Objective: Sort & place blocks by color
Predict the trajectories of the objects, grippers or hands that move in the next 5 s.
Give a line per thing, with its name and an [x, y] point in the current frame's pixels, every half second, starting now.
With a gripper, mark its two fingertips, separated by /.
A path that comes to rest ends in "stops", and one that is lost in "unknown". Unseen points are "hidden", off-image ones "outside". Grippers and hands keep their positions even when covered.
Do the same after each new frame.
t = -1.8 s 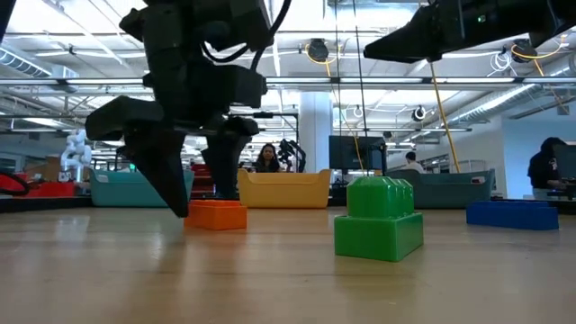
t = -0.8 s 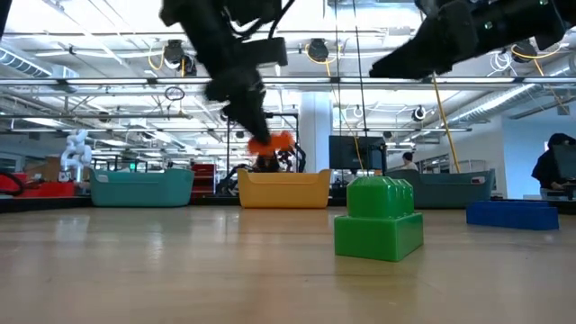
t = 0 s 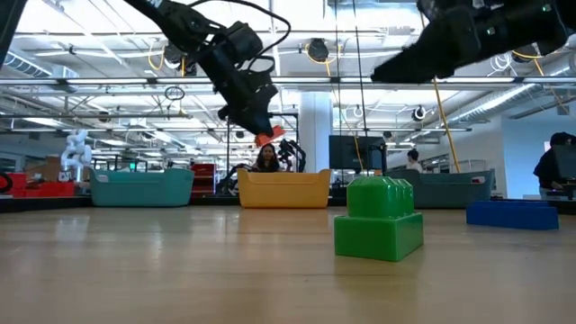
robot's left gripper: [263, 136]/[270, 135] [264, 136]/[280, 133] [325, 84]/[334, 71] [357, 31]/[362, 13] outside outside outside stops
robot's right gripper: [375, 69]/[373, 76] [379, 84]/[380, 95] [397, 114]/[398, 124] [413, 94]/[405, 116] [432, 93]/[422, 118] [461, 141]/[457, 154] [486, 168]/[492, 178] [507, 169]/[510, 179] [512, 173]/[516, 179] [504, 180]/[510, 187] [498, 144]/[501, 148]

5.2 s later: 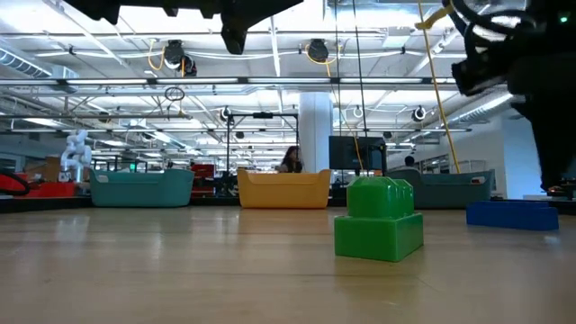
blue block: [512, 215] [512, 215] [513, 215] [513, 215] [510, 215] [489, 214] [441, 209] [390, 183] [340, 151] [299, 122] [293, 103]
robot's left gripper: outside outside outside outside outside outside outside outside [294, 73]/[298, 61] [287, 90]/[293, 73] [284, 94]/[293, 78]
robot's right gripper: [547, 161]/[549, 158] [543, 174]/[545, 170] [529, 200]/[540, 192] [521, 219]/[536, 216] [518, 219]/[526, 215] [514, 218]/[516, 214] [463, 211]/[461, 207] [397, 190]/[393, 188] [318, 141]/[316, 140] [309, 131]/[308, 130] [299, 104]/[298, 106]

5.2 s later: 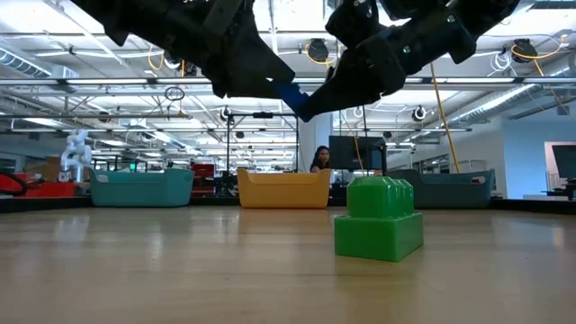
blue block: [291, 97] [291, 95] [292, 97] [294, 98] [291, 99] [254, 108] [238, 104] [223, 102] [199, 118] [176, 131] [168, 140]
robot's left gripper: [284, 94]/[293, 77] [284, 94]/[292, 76] [296, 98]/[302, 89] [301, 96]/[306, 89] [297, 96]/[302, 89] [258, 108]/[263, 105] [237, 109]/[246, 106] [222, 100]/[231, 96] [199, 116]/[209, 113] [174, 131]/[185, 130] [157, 132]/[170, 132]
robot's right gripper: [302, 108]/[301, 110] [300, 106]/[299, 108] [300, 107]/[300, 109] [302, 109]/[301, 111] [303, 115]/[304, 116] [308, 126]/[313, 123] [309, 127]/[314, 124] [305, 120]/[310, 121] [296, 85]/[300, 97] stops

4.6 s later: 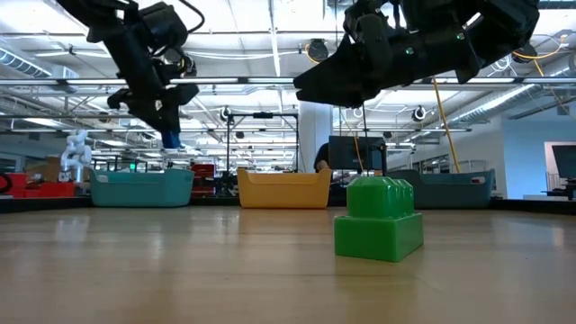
blue block: [169, 134] [168, 142] hidden hidden hidden hidden hidden [150, 178] [138, 179] hidden hidden
robot's left gripper: [166, 132]/[178, 132] [162, 132]/[174, 133] [160, 149]/[179, 151] [172, 133]/[190, 130] [166, 155]/[178, 156] [157, 161]/[167, 164] [154, 177]/[163, 181] [129, 172]/[136, 179] [129, 169]/[137, 175] [149, 179]/[158, 182] [162, 142]/[171, 142]

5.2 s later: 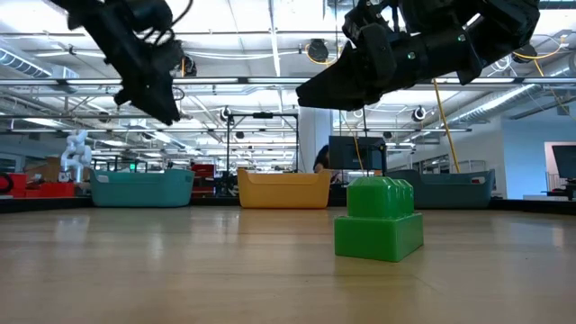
orange block: hidden hidden hidden hidden hidden hidden hidden hidden hidden [4, 165] [143, 135]
robot's left gripper: [172, 125]/[178, 122] [181, 92]/[184, 80] [154, 74]/[153, 56] [13, 33]/[8, 23] outside outside outside outside outside outside [167, 140]/[175, 132]
robot's right gripper: [299, 91]/[302, 102] [302, 99]/[305, 107] [332, 74]/[330, 84] [344, 45]/[340, 59] [350, 34]/[343, 51] [361, 14]/[350, 39] outside/[363, 23] outside/[366, 26] [391, 5]/[370, 39] [394, 12]/[372, 44] [387, 26]/[370, 52]

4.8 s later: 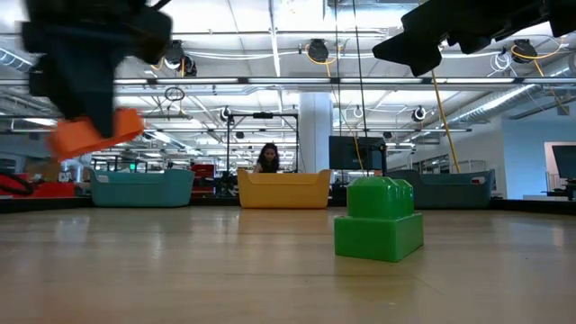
orange block: [95, 133] [213, 139] [260, 108] [262, 148] [261, 161] hidden hidden hidden hidden hidden hidden
robot's left gripper: [97, 148]/[106, 139] [211, 147]/[219, 143] [258, 112]/[265, 110] [258, 149]/[265, 150] [258, 161]/[265, 163] [256, 160]/[267, 163] [258, 128]/[270, 128] [282, 79]/[293, 74] [303, 70]/[316, 58] [275, 67]/[277, 50] [274, 59]/[274, 42]
robot's right gripper: [395, 18]/[373, 48] [378, 31]/[365, 54] [363, 47]/[355, 61] [345, 58]/[344, 63] [348, 69]/[347, 75] [348, 69]/[347, 76] [350, 73]/[348, 79] [351, 87]/[350, 89] [378, 86]/[375, 89] [373, 97]/[365, 104] [363, 86]/[348, 96]

